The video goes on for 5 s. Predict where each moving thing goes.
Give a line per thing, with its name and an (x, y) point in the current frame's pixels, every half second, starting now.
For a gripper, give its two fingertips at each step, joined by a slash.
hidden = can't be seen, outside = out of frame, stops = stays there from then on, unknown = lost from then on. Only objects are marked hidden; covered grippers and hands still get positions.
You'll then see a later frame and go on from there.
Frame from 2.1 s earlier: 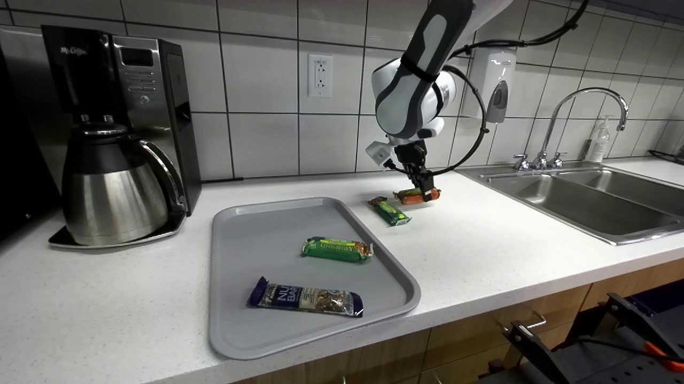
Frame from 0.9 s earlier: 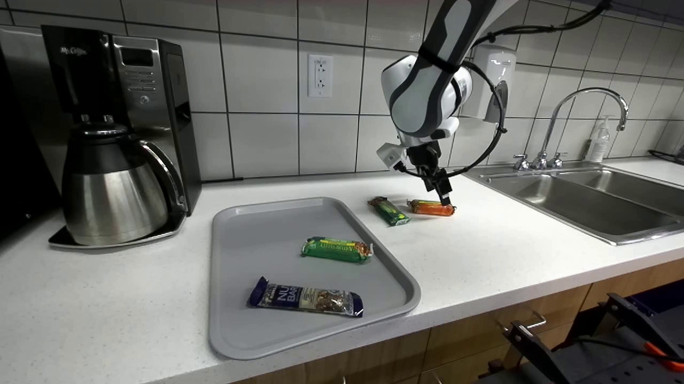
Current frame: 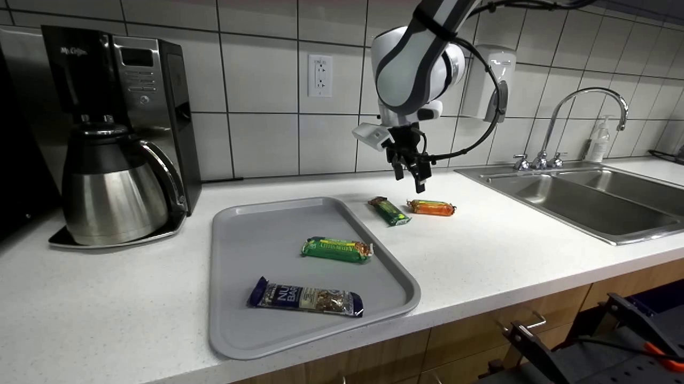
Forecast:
gripper: (421, 191)/(400, 180) (405, 188)/(380, 178) (389, 182)/(361, 172) (372, 182)/(342, 171) (362, 183)/(329, 173) (365, 187)/(330, 179) (358, 187)/(323, 177) (352, 197)/(321, 185) (361, 212)/(333, 198) (366, 226)/(342, 209) (358, 240)/(338, 221)

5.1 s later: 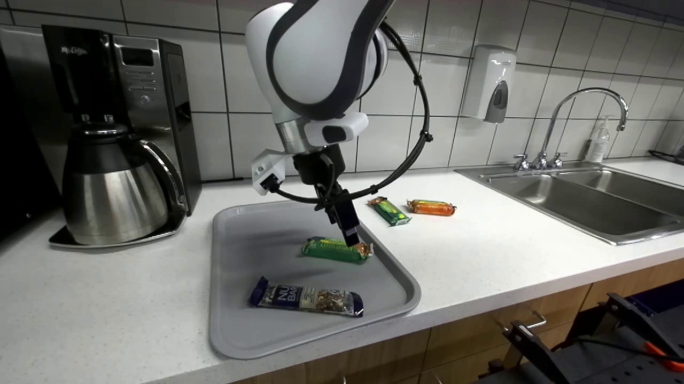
green snack bar: (337, 250) (337, 250) (337, 250) (338, 252) (335, 246) (330, 230) (336, 212) (359, 206) (390, 204) (420, 206) (445, 208)
gripper: (354, 242)/(335, 222) (345, 252)/(330, 231) (344, 260)/(330, 238) (340, 260)/(334, 248) (338, 255)/(332, 246) (330, 237)/(325, 227) (337, 218)/(332, 209) (360, 213)/(355, 204) (392, 211)/(386, 203) (421, 212)/(414, 205) (447, 215)/(441, 208)

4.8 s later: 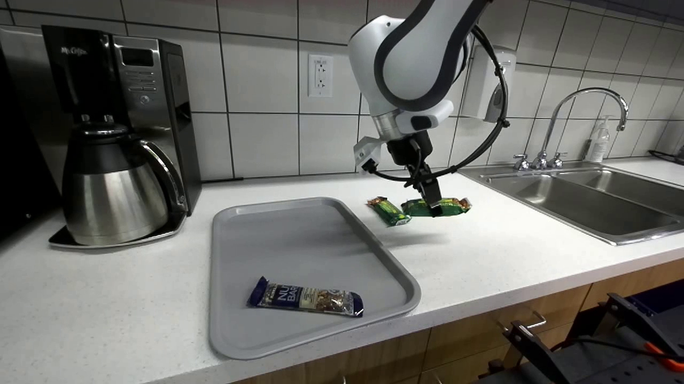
green snack bar: (435, 207) (461, 210) (483, 215) (499, 222) (505, 220) (500, 232) (497, 239) stops
gripper: (437, 214)/(430, 207) (462, 217)/(456, 210) (484, 222)/(477, 215) (500, 229)/(494, 221) (504, 225)/(500, 217) (499, 238)/(496, 228) (495, 242)/(488, 220) (476, 236)/(467, 214) (458, 220)/(443, 201) (429, 211)/(407, 194) (407, 205)/(381, 190)

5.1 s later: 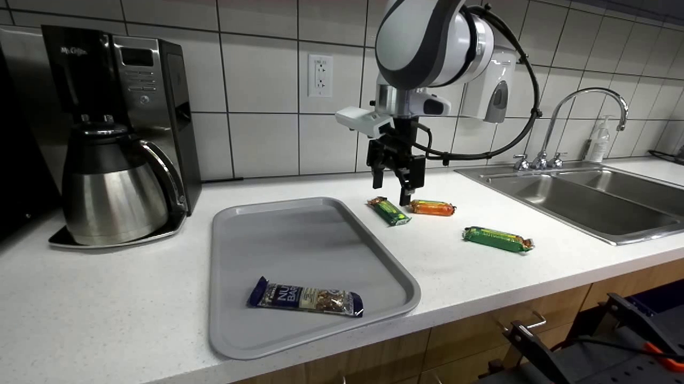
gripper: (405, 204)/(378, 189) (390, 200)/(357, 186) (387, 201)/(352, 188) (387, 201)/(352, 188) (387, 201)/(352, 188) (387, 201)/(352, 188) (380, 203)/(345, 190) (360, 208)/(328, 193) (351, 217)/(328, 199) (342, 220)/(325, 199) (342, 220)/(324, 199)

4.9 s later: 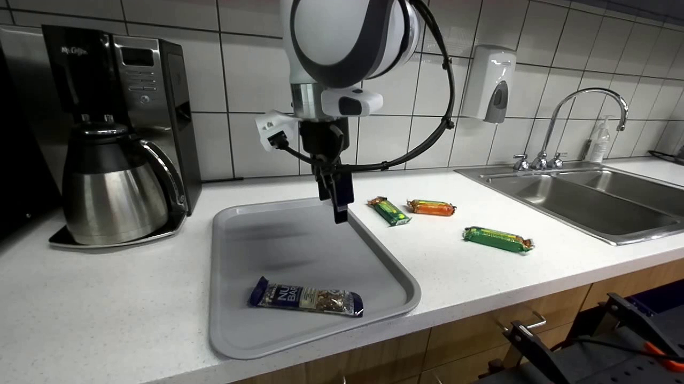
gripper: (342, 220)/(324, 199) (342, 221)/(324, 200) (331, 224)/(316, 202) (324, 233)/(312, 209) (323, 246)/(314, 220) (322, 260)/(312, 232) (322, 272)/(312, 241) (320, 284)/(312, 250) (321, 295)/(315, 260) (318, 305)/(311, 268) (320, 311)/(314, 274)

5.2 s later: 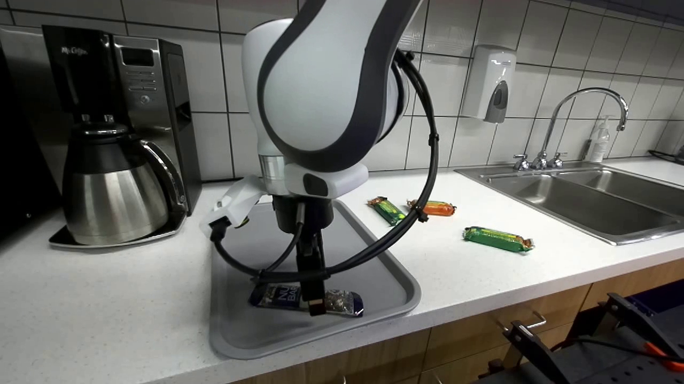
blue-wrapped nut bar: (306, 299) (306, 299) (306, 299) (306, 297) (305, 291) (303, 270) (311, 250) (328, 237) (345, 223) (370, 221) (387, 222)
gripper: (320, 310)/(315, 273) (314, 311)/(308, 273) (312, 315)/(308, 276) (312, 315)/(310, 285) (310, 301)/(309, 287) (308, 281)/(308, 267) (309, 254)/(309, 241) (326, 239)/(326, 227) (346, 230)/(346, 219) (371, 229)/(371, 218) (399, 232)/(398, 221)

